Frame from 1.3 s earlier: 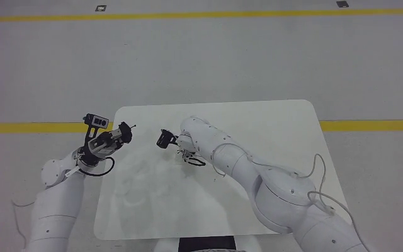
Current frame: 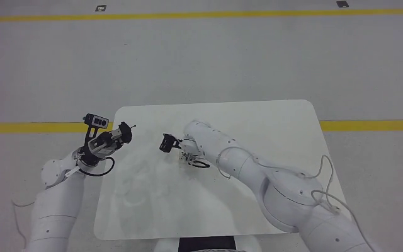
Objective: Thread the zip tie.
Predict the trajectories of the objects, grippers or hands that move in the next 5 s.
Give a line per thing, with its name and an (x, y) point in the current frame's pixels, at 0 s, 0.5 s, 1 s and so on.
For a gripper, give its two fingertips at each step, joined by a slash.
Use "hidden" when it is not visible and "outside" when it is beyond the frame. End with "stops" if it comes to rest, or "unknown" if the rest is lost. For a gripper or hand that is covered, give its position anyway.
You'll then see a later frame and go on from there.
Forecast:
black zip tie: (188, 152) hidden hidden hidden hidden hidden hidden hidden (185, 143) (184, 136) (182, 131)
robot's right gripper: (190, 157)/(191, 155) (190, 155)/(190, 155) (189, 156)/(190, 151) (189, 159)/(191, 151) (190, 156)/(191, 155) (190, 152)/(190, 152) (189, 151)/(189, 151) (188, 149)/(188, 149) (184, 143)/(185, 142) (183, 138)/(183, 138) (179, 128)/(179, 128)

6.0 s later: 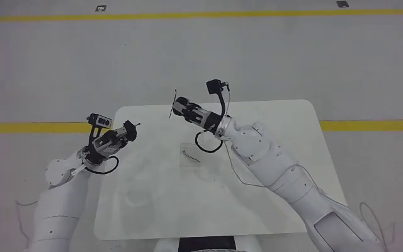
black zip tie: (173, 103) (168, 102) (163, 102) (159, 101) (160, 100) (160, 100) (158, 100) stops
black zip tie: (129, 129) (133, 126) (138, 123) (141, 121) stops
robot's left gripper: (135, 126)/(135, 126) (146, 122)/(146, 122) (146, 117)/(146, 117) stops
robot's right gripper: (172, 104)/(172, 104) (169, 95)/(169, 95) (167, 96)/(168, 96) (159, 100)/(159, 100) (159, 100)/(159, 100) (159, 100)/(159, 100) (156, 101)/(156, 101) stops

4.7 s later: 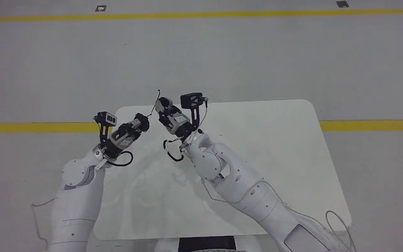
black zip tie: (156, 102) (156, 103) (154, 105) (151, 107) (146, 106) (133, 96) (133, 97) (134, 96) stops
black zip tie: (141, 121) (142, 120) (141, 120) (140, 119) (138, 118) (130, 113) (130, 113) (132, 112) stops
robot's left gripper: (146, 117)/(146, 117) (147, 116)/(147, 116) (147, 116)/(147, 116) (147, 116)/(147, 116) (144, 114)/(144, 113) (135, 109)/(135, 108) (135, 109)/(135, 109) (139, 109)/(138, 109) stops
robot's right gripper: (155, 101)/(156, 101) (155, 102)/(155, 102) (153, 105)/(153, 105) (152, 108)/(152, 108) (148, 106)/(163, 102) (147, 112)/(180, 97) (145, 119)/(180, 95) (144, 120)/(179, 93) (143, 112)/(161, 95) (144, 110)/(153, 101) (142, 110)/(149, 103)

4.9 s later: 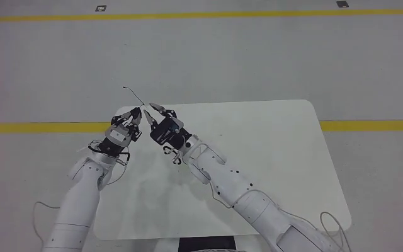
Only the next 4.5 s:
black zip tie: (135, 96) (139, 95) (146, 102) (153, 107) (152, 112) (149, 116) stops
robot's right gripper: (143, 110)/(150, 103) (144, 107)/(145, 107) (154, 107)/(154, 107) (163, 109)/(163, 108) (166, 110)/(167, 110) (173, 109)/(201, 95) (183, 104)/(221, 89) (201, 98)/(240, 86) stops

